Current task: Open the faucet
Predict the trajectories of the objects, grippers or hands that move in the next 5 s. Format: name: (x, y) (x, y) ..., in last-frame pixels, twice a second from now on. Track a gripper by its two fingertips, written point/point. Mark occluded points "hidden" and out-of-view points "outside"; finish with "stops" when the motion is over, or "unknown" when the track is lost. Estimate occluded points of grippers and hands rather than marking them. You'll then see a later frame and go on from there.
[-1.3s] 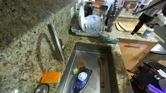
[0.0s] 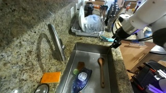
black robot gripper: (110, 47)/(114, 48) (104, 44)/(107, 46) (93, 39)/(97, 41) (84, 40)/(87, 41) (76, 42)/(78, 44) (67, 45)/(69, 47) (63, 45)/(65, 46) (61, 43)/(63, 45) (58, 41)/(60, 43) (58, 41)/(60, 42) (60, 42)/(62, 44)

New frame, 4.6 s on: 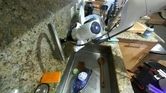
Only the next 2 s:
black robot gripper: (59, 41)/(60, 43) (61, 43)/(62, 44) (63, 39)/(64, 41) (69, 36)/(70, 39) (70, 37)/(72, 40)

